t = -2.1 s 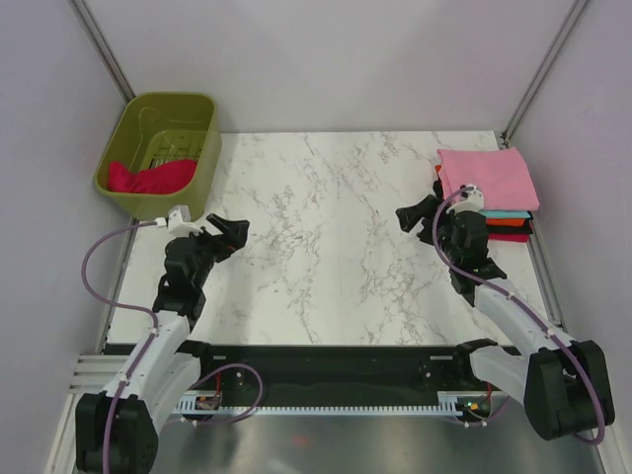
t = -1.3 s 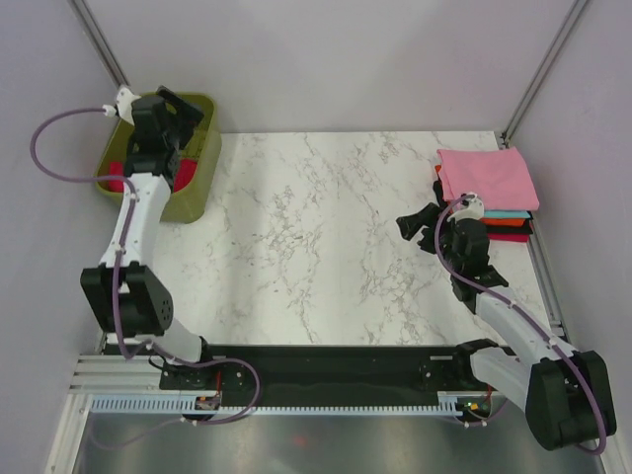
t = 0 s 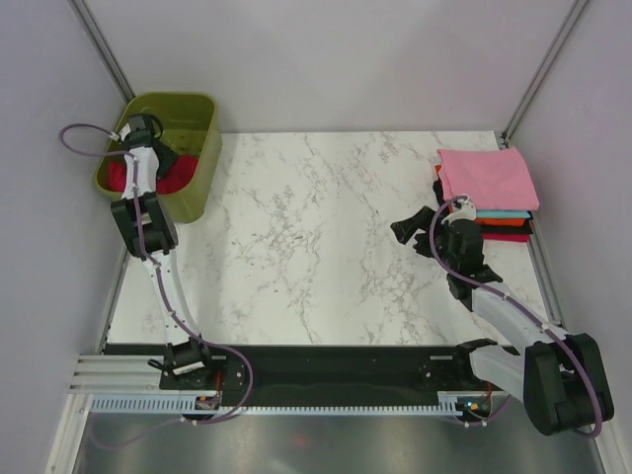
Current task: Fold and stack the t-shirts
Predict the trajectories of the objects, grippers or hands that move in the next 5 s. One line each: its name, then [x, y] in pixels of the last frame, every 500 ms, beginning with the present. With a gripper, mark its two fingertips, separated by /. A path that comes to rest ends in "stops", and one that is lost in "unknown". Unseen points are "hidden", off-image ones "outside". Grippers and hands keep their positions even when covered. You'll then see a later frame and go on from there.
red t-shirt: [152, 176] [167, 153] [190, 136] [230, 144] [311, 234] [315, 238] [315, 238] [334, 239] [369, 246] [367, 254] [368, 253]
robot's left gripper: [167, 176]/[175, 164] [173, 157]/[173, 157] [158, 105]/[158, 105] [236, 69]/[236, 69] [263, 165]/[289, 148] [285, 230]/[311, 221] [291, 238]/[316, 233] [291, 226]/[314, 222] [301, 221]/[327, 222] [312, 230]/[336, 233] [295, 232]/[319, 229]
robot's right gripper: [392, 225]/[414, 235] [391, 228]/[413, 238] [391, 228]/[413, 238] [393, 224]/[416, 233] [392, 223]/[415, 230] [358, 234]/[379, 235] [341, 229]/[355, 231] [353, 217]/[353, 217] [359, 211]/[359, 211] [349, 214]/[369, 213] [330, 234]/[350, 231]

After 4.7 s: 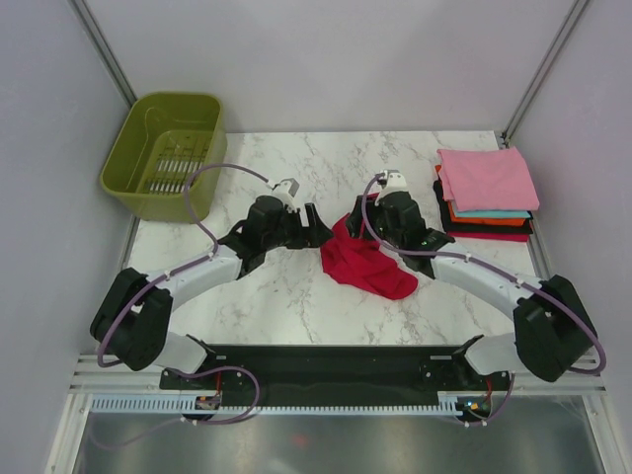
red t-shirt: [367, 254] [368, 252] [369, 252] [369, 252] [370, 252] [341, 244] [327, 218] [331, 193] [305, 238] [279, 289] [279, 293]
robot's left gripper: [309, 233]/[332, 233] [294, 232]/[320, 229] [335, 252]/[355, 256] [333, 256]/[350, 260] [345, 262]/[345, 262] [295, 230]/[295, 230] [255, 195]/[255, 195] [212, 66]/[212, 66] [226, 108]/[226, 108] [240, 173]/[240, 173] [230, 173]/[230, 173]
robot's right gripper: [345, 222]/[365, 221] [342, 237]/[342, 237] [390, 211]/[390, 211] [392, 213]/[392, 213] [392, 213]/[392, 213] [406, 214]/[406, 214] [400, 209]/[400, 209] [443, 138]/[443, 138] [361, 177]/[387, 177] [368, 244]/[388, 246] [351, 254]/[368, 255]

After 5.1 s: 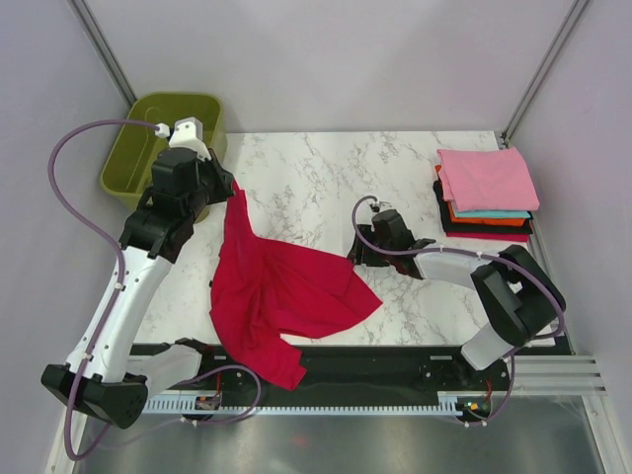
red t-shirt: [279, 293] [279, 292] [295, 251] [305, 237] [323, 290] [326, 254] [330, 212] stops
robot's left gripper: [231, 175]/[231, 175] [232, 177]/[232, 177] [210, 138]/[210, 138] [79, 189]/[79, 189] [201, 112]/[201, 112] [264, 118]/[264, 118] [236, 128]/[264, 118] [230, 163]/[250, 146] [251, 265]/[271, 246] [249, 268]/[270, 249] [245, 277]/[267, 259]
robot's right gripper: [348, 257]/[364, 258] [352, 251]/[352, 251] [399, 161]/[399, 161] [566, 184]/[566, 184] [461, 165]/[461, 165] [420, 162]/[420, 162] [403, 146]/[424, 160] [413, 194]/[439, 210] [437, 230]/[455, 246] [443, 246]/[455, 258] [447, 257]/[457, 268]

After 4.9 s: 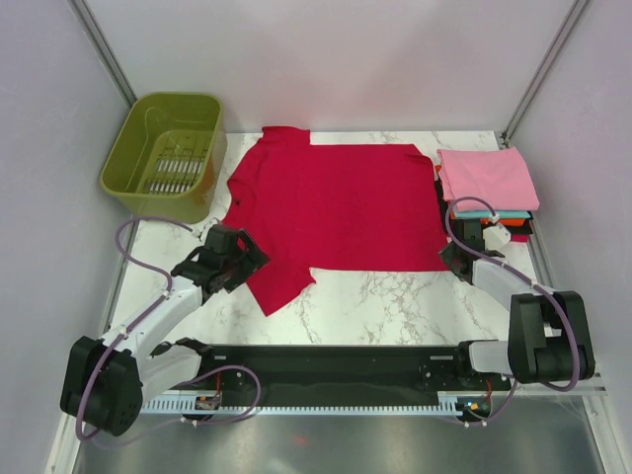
red t-shirt: [330, 210] [330, 210] [330, 210] [330, 210] [330, 210] [330, 209] [330, 206] [332, 195] [330, 188] stops
robot's left gripper: [245, 277]/[268, 258] [246, 288]/[269, 273] [248, 301]/[267, 287] [256, 319]/[274, 308] [262, 315]/[265, 313] [266, 300]/[266, 300] [260, 263]/[260, 263] [256, 201]/[256, 201] [256, 173]/[256, 173] [259, 150]/[259, 150] [251, 154]/[251, 154]
robot's right gripper: [446, 256]/[458, 268] [450, 262]/[450, 262] [449, 260]/[449, 260] [449, 261]/[449, 261] [449, 260]/[449, 260] [450, 254]/[450, 254] [444, 245]/[444, 245] [440, 216]/[440, 216] [437, 194]/[437, 194] [439, 192]/[439, 192] [434, 187]/[434, 187]

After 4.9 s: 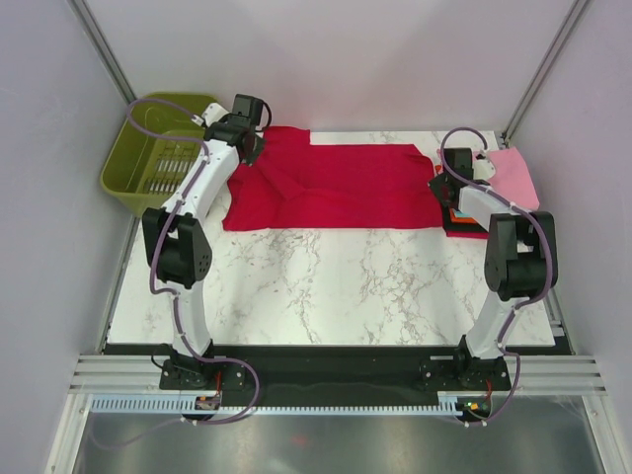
red t-shirt: [330, 184] [330, 183] [329, 184] [330, 192] [331, 199] [330, 195] [329, 191] stops
robot's left gripper: [253, 154]/[253, 154] [244, 165]/[244, 165] [231, 185]/[231, 185] [226, 230]/[226, 230] [225, 246]/[225, 246] [233, 216]/[233, 216] [238, 188]/[238, 188] [239, 176]/[239, 176] [227, 159]/[247, 135] [229, 212]/[248, 190] [234, 256]/[250, 235]
robot's right gripper: [435, 188]/[435, 188] [431, 183]/[431, 183] [430, 194]/[430, 194] [442, 217]/[442, 217] [451, 229]/[451, 229] [448, 225]/[448, 225] [440, 207]/[440, 207] [437, 196]/[437, 196] [428, 168]/[442, 188] [434, 194]/[444, 205] [430, 220]/[440, 231]

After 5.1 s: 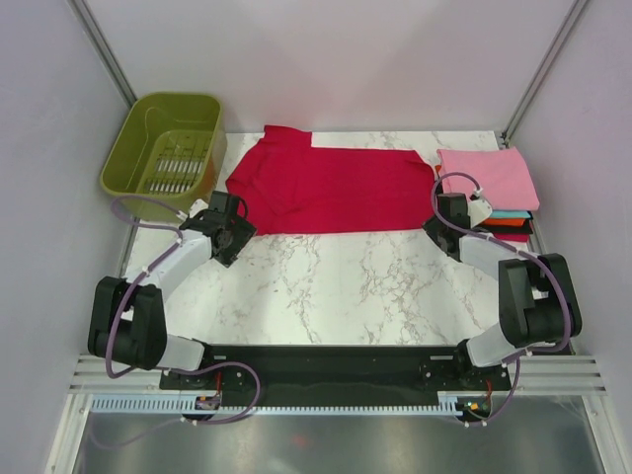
red t-shirt: [327, 187] [327, 187] [328, 188] [328, 189] [328, 191] [328, 197] [324, 204] [321, 208] [320, 248] stops
robot's left gripper: [236, 256]/[252, 235] [240, 251]/[255, 230] [237, 251]/[250, 233] [230, 242]/[240, 226] [227, 230]/[227, 230] [239, 238]/[239, 238] [226, 239]/[226, 239] [215, 235]/[215, 235] [205, 290]/[216, 267] [209, 285]/[218, 268] [225, 289]/[233, 278]
robot's right gripper: [428, 224]/[438, 235] [429, 226]/[430, 226] [424, 230]/[424, 230] [426, 231]/[426, 231] [430, 229]/[430, 229] [435, 226]/[435, 226] [436, 222]/[436, 222] [443, 220]/[443, 220] [441, 251]/[452, 267] [393, 246]/[401, 249] [292, 279]/[301, 276]

